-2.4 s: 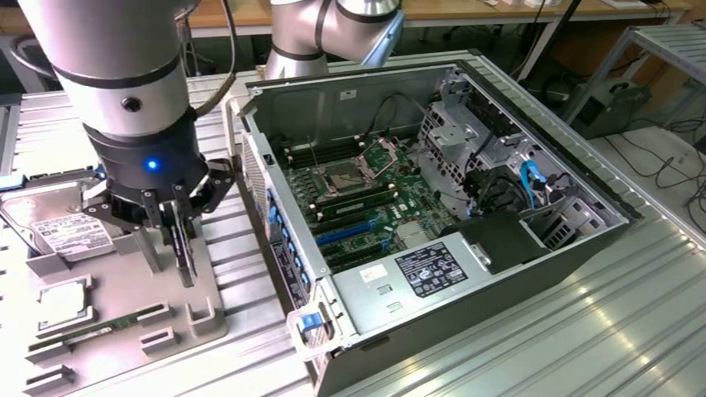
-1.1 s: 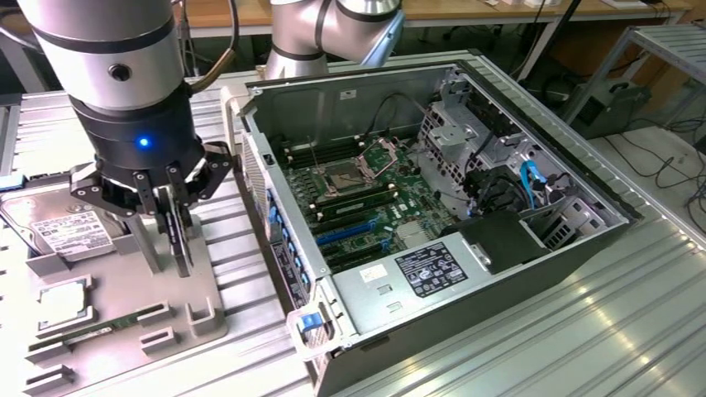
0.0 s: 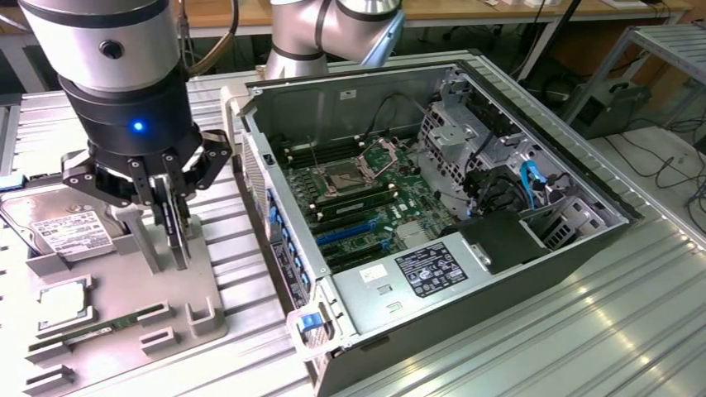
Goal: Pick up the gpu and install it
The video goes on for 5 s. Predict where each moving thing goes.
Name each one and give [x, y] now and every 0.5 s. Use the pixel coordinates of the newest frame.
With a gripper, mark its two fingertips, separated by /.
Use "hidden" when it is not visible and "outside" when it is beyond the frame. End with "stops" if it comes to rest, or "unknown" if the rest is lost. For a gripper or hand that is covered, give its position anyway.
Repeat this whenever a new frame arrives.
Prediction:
graphics card with fan: [171, 218] [170, 214] [168, 210] [167, 206] [166, 203] [165, 199] [164, 196] [162, 192] [161, 189] [160, 186] [159, 182]
gripper: [182, 213]/[163, 218] [181, 209]/[162, 214] [179, 205]/[160, 209] [178, 201]/[159, 205] [177, 198]/[158, 203] [176, 195]/[157, 199] [175, 191]/[155, 196] [174, 187]/[154, 192] [173, 184]/[152, 188] [172, 181]/[151, 185] [171, 178]/[150, 182]

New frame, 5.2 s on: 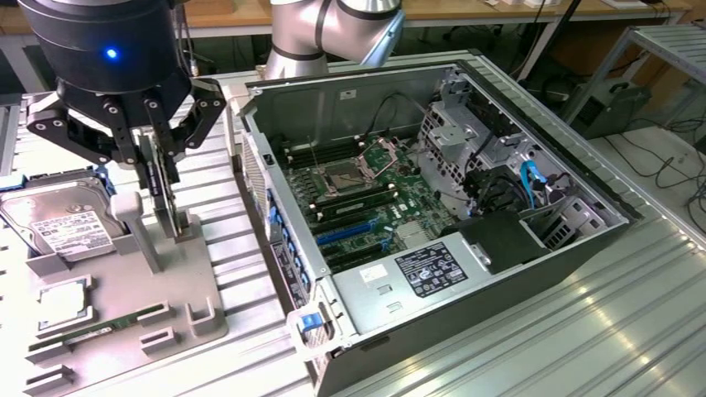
graphics card with fan: [159, 181] [157, 175] [155, 168] [153, 161] [150, 152] [149, 148] [150, 147] [153, 146] [158, 145] [163, 144] [169, 143]
gripper: [170, 177]/[150, 181] [169, 173]/[148, 177] [168, 168]/[146, 172] [165, 161]/[143, 165] [163, 152]/[140, 156] [162, 149]/[139, 153] [163, 149]/[140, 153] [166, 149]/[143, 152] [171, 148]/[148, 152] [176, 147]/[153, 151] [181, 146]/[159, 150]

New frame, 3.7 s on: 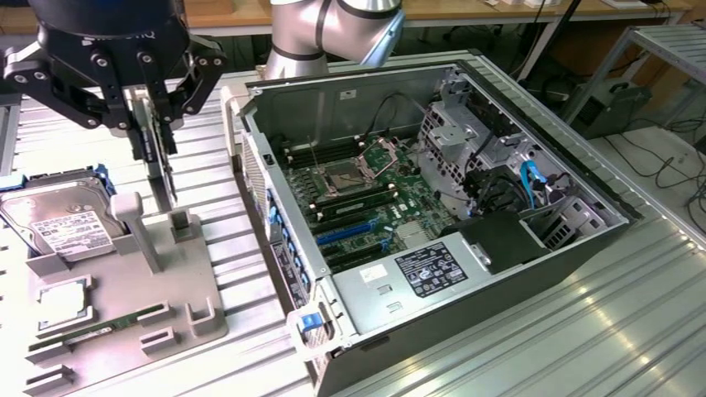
graphics card with fan: [154, 146] [160, 145] [165, 144] [171, 143] [178, 141] [185, 140] [194, 138] [202, 136] [211, 135] [219, 133] [229, 131]
gripper: [168, 148]/[145, 152] [173, 147]/[150, 151] [177, 147]/[155, 151] [183, 146]/[161, 149] [189, 145]/[167, 148] [196, 144]/[175, 147] [203, 142]/[182, 146] [212, 141]/[191, 145] [219, 140]/[198, 143] [226, 138]/[206, 142] [236, 137]/[217, 140]

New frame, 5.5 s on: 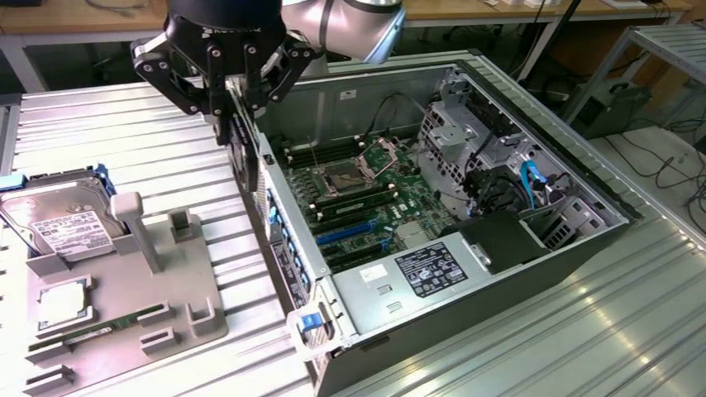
graphics card with fan: [239, 129] [247, 128] [254, 127] [262, 125] [269, 124] [277, 123] [285, 122] [291, 122] [296, 121] [301, 121] [305, 120]
gripper: [247, 135]/[227, 138] [254, 134]/[235, 137] [260, 133]/[241, 136] [267, 132]/[248, 135] [275, 130]/[257, 133] [283, 129]/[265, 132] [288, 128]/[271, 131] [295, 127]/[278, 130] [299, 126]/[282, 129] [303, 126]/[286, 129] [307, 125]/[291, 128]

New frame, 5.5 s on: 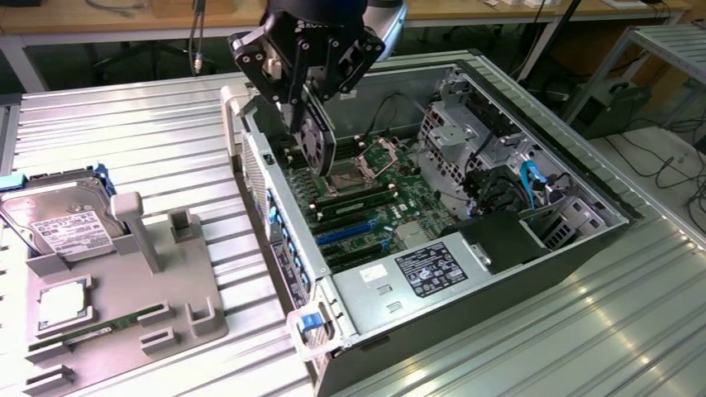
graphics card with fan: [310, 119] [316, 118] [323, 118] [330, 116] [337, 115] [344, 114] [351, 114] [355, 114] [361, 113] [366, 113] [371, 113]
gripper: [312, 124]/[295, 127] [317, 123]/[301, 126] [325, 122]/[309, 125] [330, 121]/[314, 124] [337, 120]/[322, 122] [344, 119]/[328, 121] [351, 118]/[336, 120] [356, 117]/[341, 120] [358, 118]/[344, 120] [364, 117]/[349, 120] [371, 116]/[356, 119]

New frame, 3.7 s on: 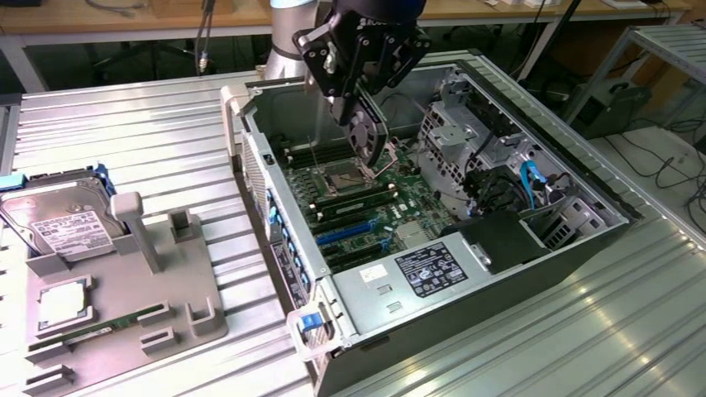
graphics card with fan: [357, 114] [363, 113] [368, 113] [373, 113] [378, 112] [387, 112] [395, 111] [405, 109] [413, 108] [421, 106] [428, 105]
gripper: [356, 117]/[342, 120] [360, 117]/[345, 120] [367, 117]/[352, 119] [374, 117]/[359, 119] [381, 119]/[367, 121] [390, 120]/[376, 122] [399, 118]/[385, 121] [409, 116]/[395, 119] [417, 115]/[404, 117] [423, 114]/[411, 116] [430, 113]/[417, 115]

